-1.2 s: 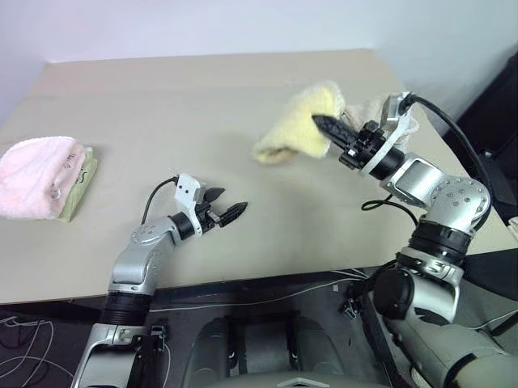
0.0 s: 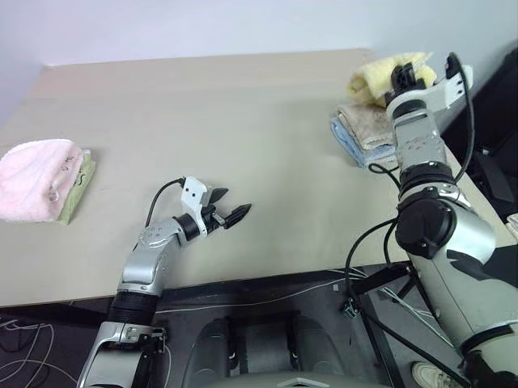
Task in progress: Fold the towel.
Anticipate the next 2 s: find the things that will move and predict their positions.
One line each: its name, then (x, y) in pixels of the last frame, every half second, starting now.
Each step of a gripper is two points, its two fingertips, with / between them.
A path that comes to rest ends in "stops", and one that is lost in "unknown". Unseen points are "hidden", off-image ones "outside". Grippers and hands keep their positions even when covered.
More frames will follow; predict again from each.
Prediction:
yellow towel: (390, 79) (388, 106) (390, 112) stops
left gripper: (229, 189)/(252, 205) (226, 190)/(250, 205) (228, 189)/(251, 204) (225, 183)/(248, 197) (210, 176)/(233, 199)
right gripper: (400, 66)/(398, 71) (390, 115)/(389, 120) (398, 116)/(397, 131) (404, 113)/(403, 140) (329, 179)/(344, 164)

